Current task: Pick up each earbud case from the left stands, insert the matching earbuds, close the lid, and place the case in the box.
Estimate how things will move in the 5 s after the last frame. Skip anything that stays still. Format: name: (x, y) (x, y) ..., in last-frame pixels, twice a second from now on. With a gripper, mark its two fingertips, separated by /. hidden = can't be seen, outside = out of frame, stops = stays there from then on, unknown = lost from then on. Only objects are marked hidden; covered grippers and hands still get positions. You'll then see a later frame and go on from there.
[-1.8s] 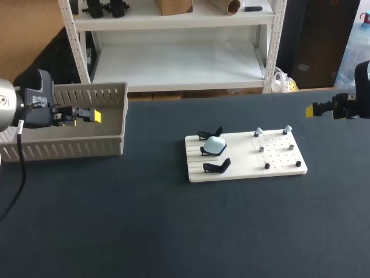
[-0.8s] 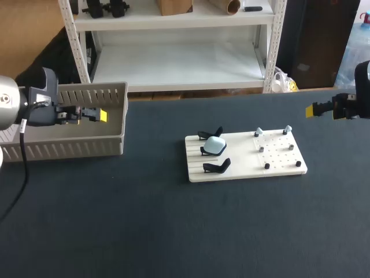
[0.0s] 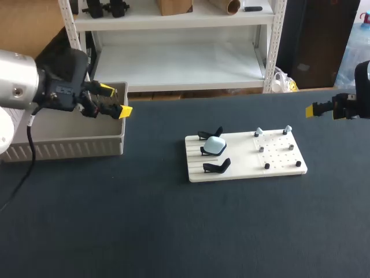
robot's left gripper: (112, 93)/(129, 110) (145, 99)/(148, 126) (161, 118)/(159, 142) (165, 120)/(166, 143) (172, 128)/(174, 151) (183, 133)/(183, 156) (194, 136)/(192, 155) (202, 140)/(200, 152) (206, 139)/(204, 151) (209, 140)/(208, 150) (211, 140)/(210, 150)

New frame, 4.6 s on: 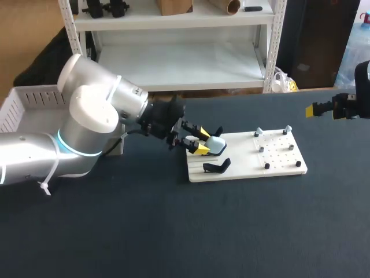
light blue earbud case: (214, 145) (214, 145) (214, 145) (215, 145) (214, 140) (213, 134) (213, 134) (210, 135) (205, 136) (207, 135) (209, 134)
robot's left gripper: (209, 140)/(208, 150) (211, 141)/(210, 150) (212, 143)/(212, 150) (213, 144)/(212, 151) (212, 141)/(211, 147) (214, 132)/(214, 139) (211, 133)/(212, 140) (211, 134)/(211, 140) (205, 137)/(204, 144) (207, 135)/(206, 142) (211, 132)/(211, 139)
robot's right gripper: (308, 114)/(334, 116) (308, 114)/(334, 116) (308, 114)/(334, 116) (308, 114)/(334, 116) (308, 114)/(334, 116) (308, 114)/(334, 116) (308, 114)/(334, 116) (308, 114)/(334, 116) (296, 120)/(320, 119) (271, 134)/(295, 129) (253, 144)/(277, 138)

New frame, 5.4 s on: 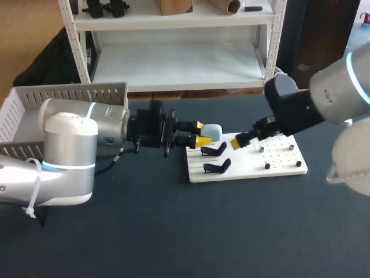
robot's right gripper: (234, 146)/(258, 138) (218, 144)/(240, 136) (214, 141)/(237, 134) (215, 137)/(238, 131) (215, 137)/(238, 131) (213, 130)/(237, 125) (237, 113)/(262, 104) (277, 123)/(305, 112) (286, 130)/(312, 118) (287, 133)/(304, 123) (285, 132)/(298, 124)

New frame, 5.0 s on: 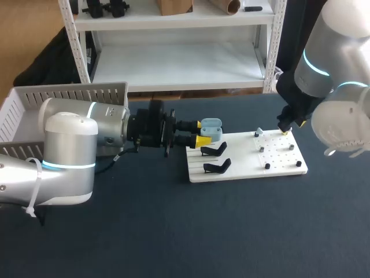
light blue earbud: (288, 129) hidden hidden hidden hidden hidden (274, 124) (261, 126) (247, 126) (234, 123) (225, 122)
robot's right gripper: (285, 132)/(298, 124) (286, 134)/(297, 128) (286, 133)/(295, 129) (287, 132)/(292, 129) (289, 125)/(293, 122) (282, 119)/(288, 116) (274, 125)/(280, 122) (262, 125)/(269, 123) (240, 128)/(247, 127) (232, 125)/(239, 124) (224, 125)/(231, 126)

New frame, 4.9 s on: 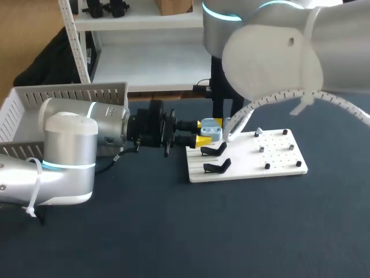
light blue earbud: (227, 122) (220, 119) (219, 120) (216, 122) (214, 123) (215, 124) (215, 127) (215, 129) stops
robot's right gripper: (225, 125)/(232, 126) (220, 122)/(227, 123) (218, 123)/(224, 124) (215, 125)/(222, 125) (214, 125)/(220, 126) (215, 127)/(221, 128) (215, 128)/(222, 129) (209, 128)/(223, 130) (215, 113)/(230, 115) (243, 109)/(264, 112) (254, 118)/(272, 121)

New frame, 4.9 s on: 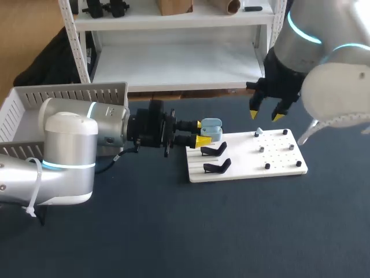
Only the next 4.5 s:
light blue earbud: (259, 131) (259, 131) (259, 131) (259, 131) (259, 131) (259, 130) (262, 122) (264, 114) (244, 111) (220, 119)
robot's right gripper: (256, 116)/(273, 118) (256, 125)/(272, 128) (257, 131)/(269, 134) (255, 130)/(267, 133) (256, 131)/(265, 134) (258, 133)/(263, 134) (261, 125)/(266, 127) (266, 116)/(272, 117) (245, 108)/(252, 108) (211, 118)/(218, 117)

